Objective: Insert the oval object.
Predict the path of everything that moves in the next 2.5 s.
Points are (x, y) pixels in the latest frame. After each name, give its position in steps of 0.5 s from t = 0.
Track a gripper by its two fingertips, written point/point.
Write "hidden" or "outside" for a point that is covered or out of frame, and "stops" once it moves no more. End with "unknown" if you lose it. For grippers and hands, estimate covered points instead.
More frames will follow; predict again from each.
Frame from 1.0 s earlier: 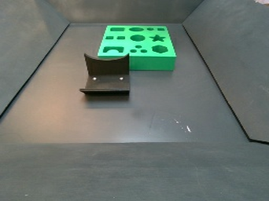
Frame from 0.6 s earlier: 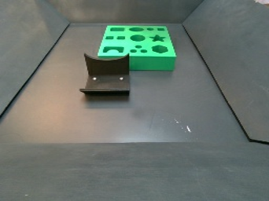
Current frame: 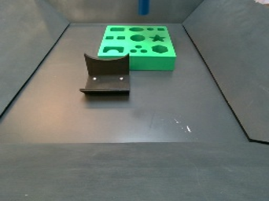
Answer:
blue oval peg: (144, 0) (143, 5) (142, 9) (138, 14) (137, 15) (137, 17)
robot gripper: outside (147, 3)/(140, 1) (144, 8)/(140, 6) (139, 13)/(138, 10) (137, 14)/(137, 12) (137, 16)/(138, 13)

